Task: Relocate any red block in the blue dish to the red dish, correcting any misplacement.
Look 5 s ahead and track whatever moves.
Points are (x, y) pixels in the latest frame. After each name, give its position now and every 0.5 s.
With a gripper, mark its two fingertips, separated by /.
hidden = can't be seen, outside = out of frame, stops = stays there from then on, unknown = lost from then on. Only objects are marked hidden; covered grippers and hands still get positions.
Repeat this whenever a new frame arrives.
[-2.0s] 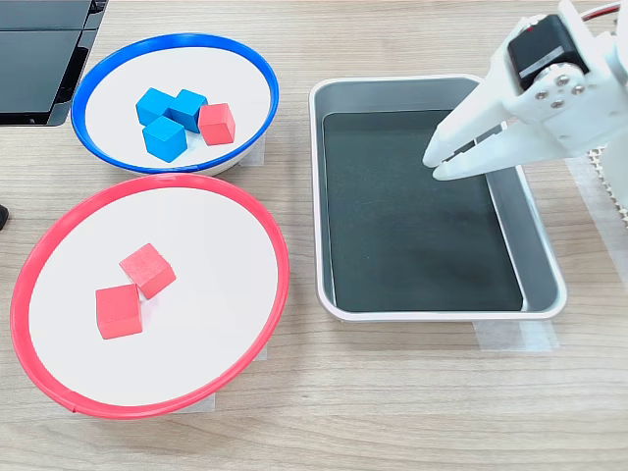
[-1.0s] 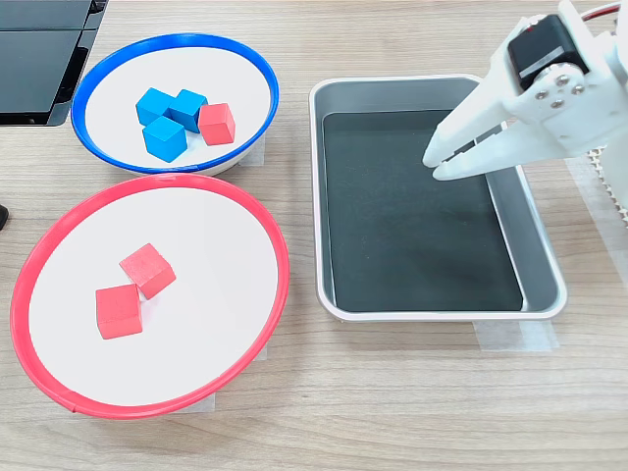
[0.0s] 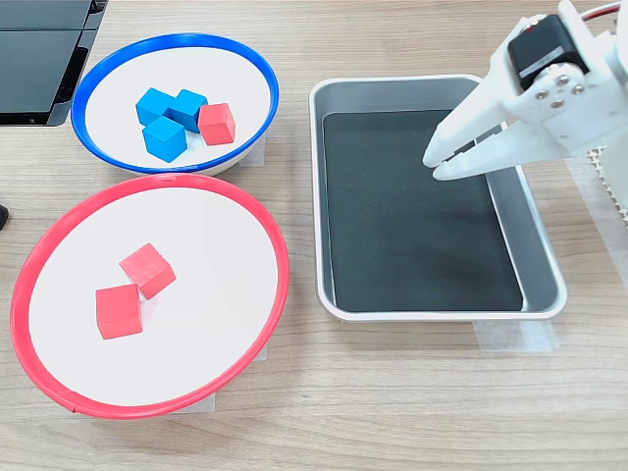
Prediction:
red block: (217, 124) (217, 124) (217, 124) (217, 124) (217, 124) (217, 124) (217, 124) (217, 124) (216, 123) (207, 115) (192, 101)
gripper: (441, 168)/(441, 168) (441, 168)/(441, 168) (441, 168)/(440, 168) (427, 92)/(427, 92) (283, 44)/(283, 44) (223, 78)/(221, 81) (228, 100)/(216, 120) (226, 103)/(215, 122) (232, 112)/(222, 130) (222, 120)/(215, 132) (221, 121)/(220, 123)

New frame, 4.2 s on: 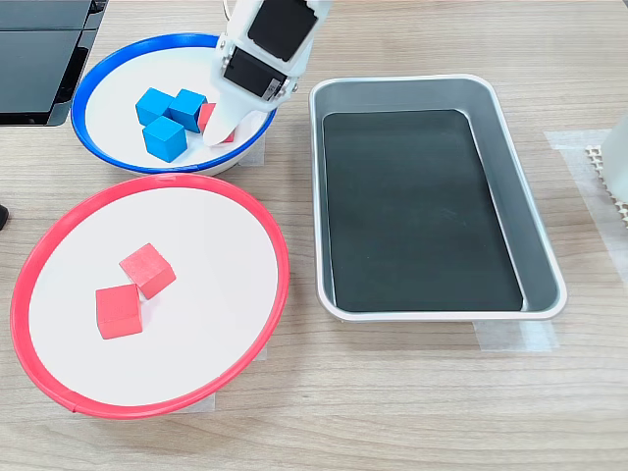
red block: (216, 123) (201, 109) (186, 96) (171, 82) (177, 151) (183, 219) (187, 278) (183, 295) (167, 306) stops
gripper: (229, 117)/(220, 134) (222, 120)/(217, 129) (223, 124)/(222, 125) (169, 75)/(169, 76) (164, 152)/(163, 153) (195, 252)/(194, 253) (207, 285)/(205, 285) (206, 292)/(188, 293) (200, 284)/(166, 286) (157, 139)/(147, 134) (318, 66)/(318, 65)

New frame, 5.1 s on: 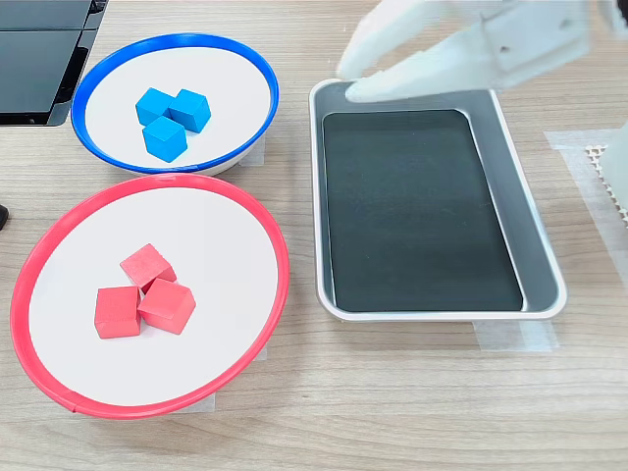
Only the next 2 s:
gripper: (342, 82)/(342, 82) (398, 136)/(398, 136) (415, 166)/(415, 166) stops

